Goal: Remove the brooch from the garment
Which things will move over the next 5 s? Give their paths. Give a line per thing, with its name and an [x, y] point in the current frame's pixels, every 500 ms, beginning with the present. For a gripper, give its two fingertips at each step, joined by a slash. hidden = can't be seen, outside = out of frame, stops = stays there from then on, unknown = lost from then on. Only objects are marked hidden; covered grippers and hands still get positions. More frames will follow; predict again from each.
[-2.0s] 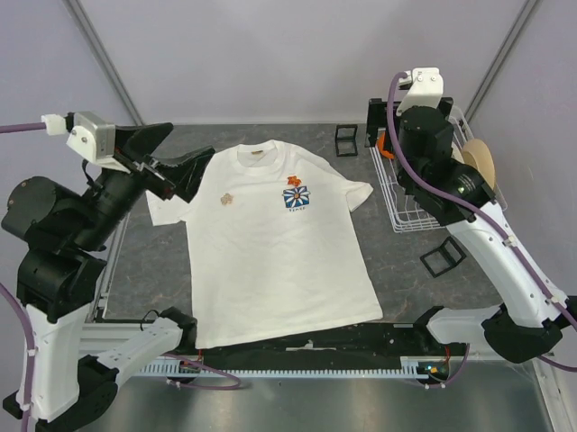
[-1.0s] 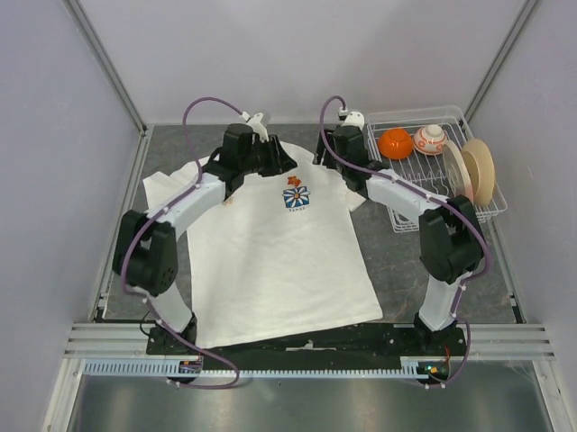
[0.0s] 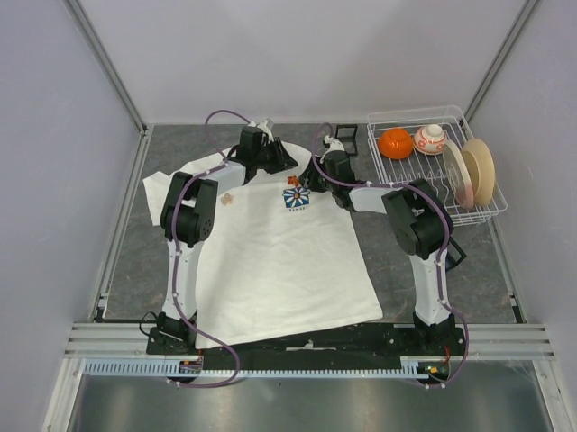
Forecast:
robot's left gripper: [293, 166]/[297, 165] [294, 171]/[298, 170] [290, 173]/[295, 171] [290, 173]/[297, 170] [287, 175]/[292, 173] [271, 179]/[276, 175] [271, 174]/[275, 172] [272, 174]/[275, 172] [275, 174]/[278, 172] [283, 175]/[285, 173] [285, 173]/[288, 171]
robot's right gripper: [299, 179]/[307, 180] [295, 182]/[304, 183] [291, 181]/[300, 182] [289, 179]/[298, 180] [291, 179]/[301, 179] [285, 178]/[301, 172] [286, 179]/[295, 176] [286, 180]/[298, 175] [288, 175]/[294, 174] [292, 176]/[296, 175] [300, 176]/[303, 176]

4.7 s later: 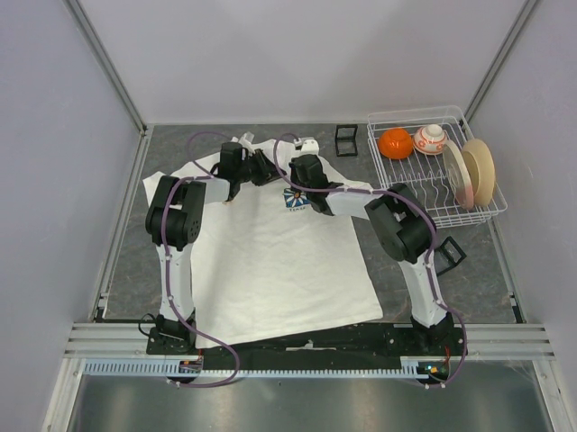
pale gold brooch: [226, 199] [232, 197] [237, 194] stops
robot's left gripper: [284, 174]/[285, 173] [289, 172]/[292, 170] [294, 174]/[296, 173] [301, 175]/[303, 174] [306, 178]/[308, 177] [306, 178]/[306, 178] [307, 177]/[307, 177] [306, 175]/[308, 175] [301, 176]/[303, 175] [296, 178]/[298, 178] [288, 177]/[289, 176]
robot's right gripper: [294, 176]/[297, 176] [303, 180]/[307, 180] [312, 178]/[313, 179] [312, 178]/[313, 179] [312, 178]/[313, 179] [312, 179]/[312, 179] [312, 178]/[312, 178] [311, 178]/[311, 178] [310, 178]/[310, 178] [310, 178]/[311, 178] [302, 175]/[303, 175]

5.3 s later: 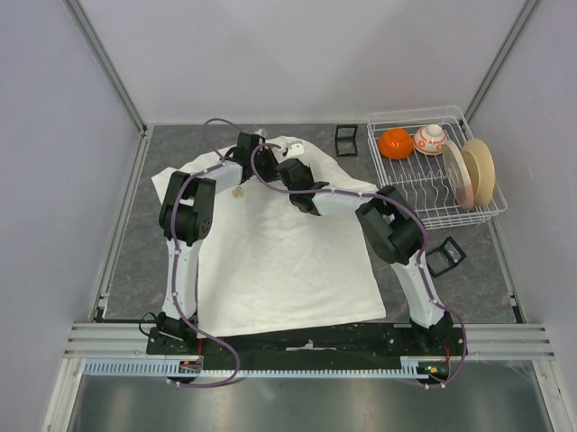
orange leaf brooch: hidden hidden hidden [312, 166] [305, 175] [300, 176] [300, 176] [294, 170] [289, 164] [290, 164] [294, 165]
robot's left gripper: [285, 177]/[286, 177] [282, 176]/[282, 176] [282, 178]/[289, 175] [293, 167]/[296, 166] [293, 174]/[295, 175] [295, 176]/[297, 178] [298, 179]/[299, 179] [294, 173]/[294, 173] [285, 165]/[285, 165] [288, 168]/[288, 168] [292, 170]/[292, 170]
robot's right gripper: [306, 179]/[306, 179] [320, 177]/[320, 177] [330, 164]/[330, 164] [313, 174]/[314, 174] [310, 179]/[310, 179] [307, 180]/[307, 180] [306, 181]/[306, 181] [302, 179]/[309, 175] [284, 189]/[293, 184] [280, 184]/[287, 180] [281, 181]/[287, 178]

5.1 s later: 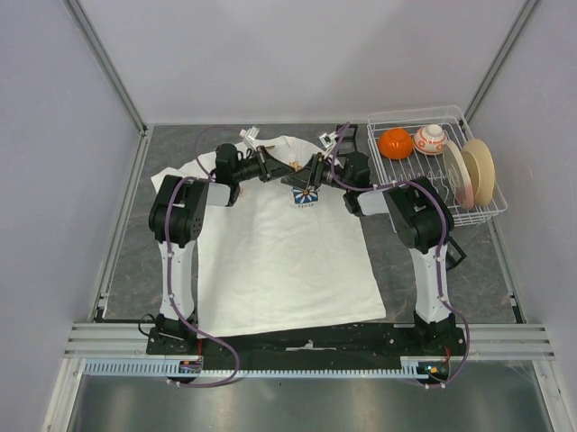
orange leaf brooch: [295, 166] [302, 168] [310, 175] [307, 178] [302, 173] stops
robot's left gripper: [294, 170]/[294, 170] [302, 175]/[302, 175] [307, 178]/[307, 178] [303, 180]/[303, 180] [297, 173]/[297, 173] [296, 170]/[296, 170] [297, 170]/[297, 170] [298, 170]/[298, 170] stops
robot's right gripper: [283, 180]/[289, 177] [292, 174]/[299, 170] [305, 160]/[318, 157] [309, 169]/[317, 168] [299, 177]/[306, 175] [299, 177]/[305, 175] [302, 171]/[307, 170] [303, 170]/[307, 169] [304, 170]/[306, 170] [304, 172]/[306, 172] [306, 174]/[312, 174]

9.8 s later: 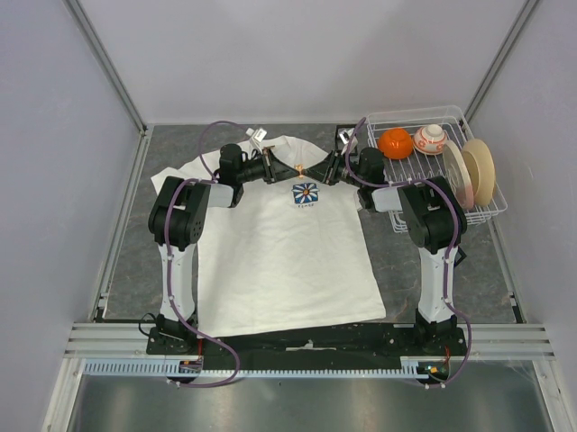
orange leaf brooch: [299, 169] [299, 169] [299, 171] [301, 170] [301, 172] [299, 173] [304, 173] [340, 197] [346, 217] [350, 223] [352, 222]
robot's left gripper: [300, 173]/[300, 173] [299, 173]/[299, 173] [299, 174]/[299, 174] [300, 173]/[300, 173] [299, 175]/[299, 175] [297, 176]/[297, 176] [301, 176]/[301, 176] [330, 205]/[330, 205] [340, 224]/[340, 224] [346, 224]/[346, 224] [348, 224]/[348, 224]
robot's right gripper: [303, 172]/[306, 172] [304, 172]/[306, 172] [305, 173]/[307, 173] [307, 172]/[309, 172] [309, 173]/[313, 173] [308, 171]/[315, 170] [316, 165]/[329, 168] [359, 172]/[373, 179] [359, 222]/[366, 227] [352, 230]/[357, 235] [351, 225]/[355, 230]

